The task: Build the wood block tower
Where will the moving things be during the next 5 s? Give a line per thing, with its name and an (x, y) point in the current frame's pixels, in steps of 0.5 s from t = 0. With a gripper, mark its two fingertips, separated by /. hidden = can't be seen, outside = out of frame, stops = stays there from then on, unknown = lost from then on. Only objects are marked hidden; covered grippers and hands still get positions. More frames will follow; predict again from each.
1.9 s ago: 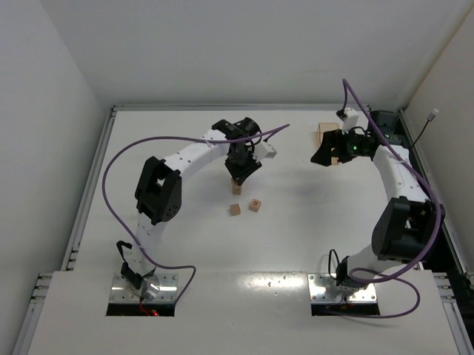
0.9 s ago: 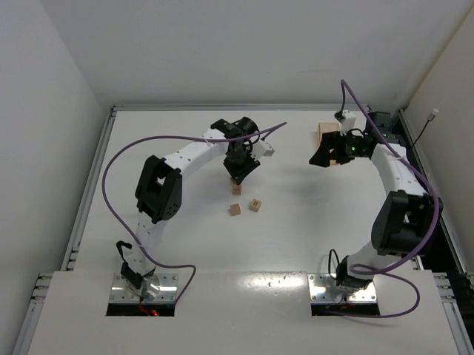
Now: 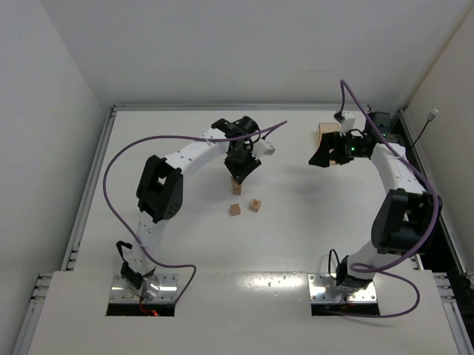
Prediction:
wooden block with letter H: (255, 205) (255, 205) (255, 205) (255, 205) (255, 205) (255, 205) (255, 205) (255, 195) (254, 173) (245, 173) (237, 176)
robot's left gripper: (238, 179)/(241, 184) (237, 173)/(248, 188) (204, 131)/(224, 143) (140, 152)/(159, 146) (142, 148)/(160, 144) (143, 149)/(161, 144) (143, 150)/(161, 145) (145, 150)/(162, 145) (143, 146)/(161, 141) stops
robot's right gripper: (310, 162)/(325, 158) (309, 163)/(324, 158) (292, 192)/(305, 175) (263, 218)/(267, 202) (252, 206)/(258, 194) (251, 209)/(256, 199) (253, 207)/(256, 200) (256, 205)/(258, 201) (250, 168)/(252, 164) (241, 172)/(243, 168) (235, 177)/(236, 174)

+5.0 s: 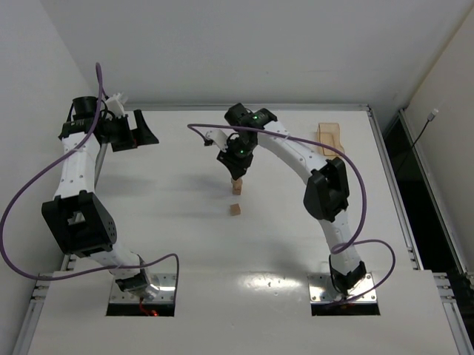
robot's left gripper: (140, 145)/(159, 141) (141, 146)/(159, 141) (141, 146)/(159, 142) (141, 146)/(159, 142) (143, 155)/(162, 151) (198, 196)/(209, 210) (222, 215)/(223, 236) (229, 206)/(229, 226) (234, 198)/(235, 216) (236, 201)/(237, 218) (238, 202)/(239, 217)
robot's right gripper: (234, 177)/(236, 173) (234, 177)/(235, 174) (234, 177)/(236, 174) (233, 181)/(238, 170) (242, 162)/(249, 148) (302, 157)/(324, 142) (324, 155)/(349, 146) (321, 158)/(344, 149) (319, 159)/(342, 151) stops

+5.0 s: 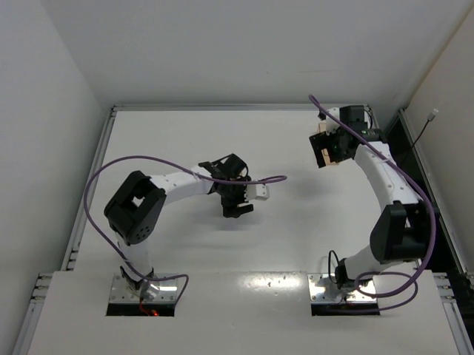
robot's left gripper: (238, 202)/(239, 217) (237, 209)/(237, 215) (245, 212)/(245, 218) (251, 179)/(253, 185) (232, 167)/(236, 171) (235, 169)/(239, 173) (235, 170)/(239, 174) (236, 170)/(239, 174) (236, 172)/(239, 175) (232, 170)/(242, 181) (220, 140)/(238, 153)
robot's right gripper: (318, 162)/(340, 154) (318, 163)/(340, 155) (317, 164)/(338, 156) (311, 159)/(331, 151) (310, 158)/(330, 150) (310, 159)/(330, 151) (310, 160)/(329, 152) (310, 160)/(329, 152) (310, 160)/(329, 152) (309, 161)/(328, 153) (306, 165)/(324, 157)

